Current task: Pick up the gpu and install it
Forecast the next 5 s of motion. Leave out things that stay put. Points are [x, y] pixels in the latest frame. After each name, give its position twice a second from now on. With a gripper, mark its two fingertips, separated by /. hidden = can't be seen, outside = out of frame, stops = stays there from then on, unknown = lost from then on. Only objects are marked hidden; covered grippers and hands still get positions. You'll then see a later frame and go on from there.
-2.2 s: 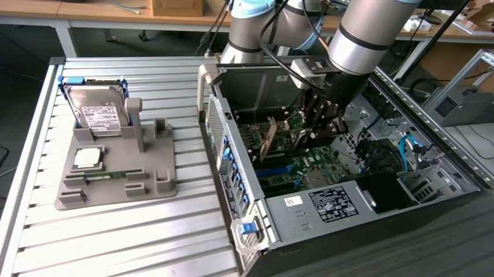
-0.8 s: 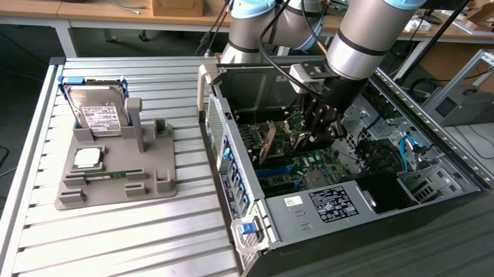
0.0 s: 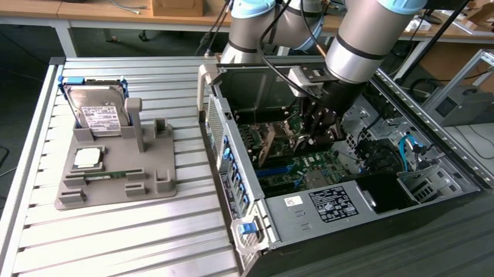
graphics card with metal bracket: [302, 144] [299, 146] [297, 147] [294, 148] [290, 149] [286, 151] [283, 152] [280, 153] [278, 155] stops
black robot gripper: [313, 142]/[310, 137] [310, 144]/[308, 139] [307, 146]/[305, 140] [305, 147]/[302, 141] [302, 148]/[299, 143] [297, 149]/[295, 144] [294, 150]/[292, 145] [292, 151]/[290, 146] [290, 153]/[288, 148] stops

